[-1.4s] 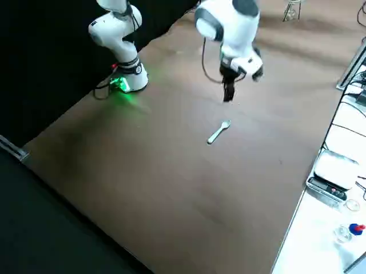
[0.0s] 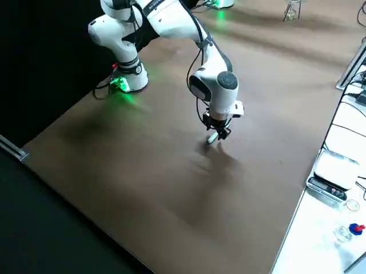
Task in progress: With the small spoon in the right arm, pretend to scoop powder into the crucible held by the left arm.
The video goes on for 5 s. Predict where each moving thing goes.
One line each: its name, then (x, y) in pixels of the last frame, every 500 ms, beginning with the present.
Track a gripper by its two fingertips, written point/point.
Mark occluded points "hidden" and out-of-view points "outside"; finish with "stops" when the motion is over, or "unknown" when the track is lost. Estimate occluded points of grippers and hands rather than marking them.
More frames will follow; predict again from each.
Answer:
small pale spoon: (220, 131) (220, 131) (220, 131) (219, 131) (219, 131) (225, 109) (232, 82) (236, 73) (240, 67) (244, 59) (253, 44)
small white crucible: hidden hidden hidden hidden hidden hidden (286, 10) (286, 10) (286, 11) (286, 13) (283, 17)
left gripper: (206, 128)/(220, 140) (208, 132)/(219, 141) (210, 136)/(218, 141) (211, 137)/(217, 141) (210, 138)/(216, 141) (214, 114)/(219, 117) (221, 83)/(224, 86) (226, 72)/(228, 76) (230, 65)/(231, 68) (236, 56)/(235, 59) (244, 41)/(243, 44)

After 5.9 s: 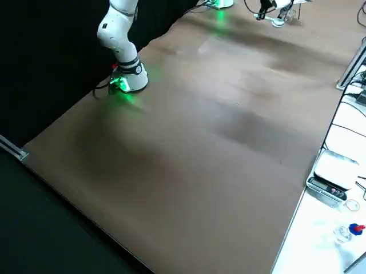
small pale spoon: (269, 19) (271, 17) (272, 14) (273, 13) (265, 30) (252, 62) (238, 94) (227, 118) (224, 124) (220, 131) (220, 131)
left gripper: (259, 15)/(258, 19) (260, 12)/(259, 15) (261, 8)/(259, 11) (262, 5)/(260, 9) (258, 25)/(256, 29) (243, 60)/(243, 65) (229, 96)/(231, 101) (218, 121)/(223, 127) (217, 124)/(226, 134) (215, 127)/(229, 141) (227, 94)/(241, 112)

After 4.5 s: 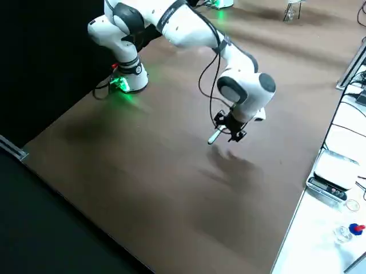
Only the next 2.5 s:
left gripper: (215, 127)/(229, 142) (228, 92)/(242, 109) (228, 61)/(237, 79) (227, 44)/(232, 58) (224, 36)/(228, 42) (223, 32)/(225, 34)

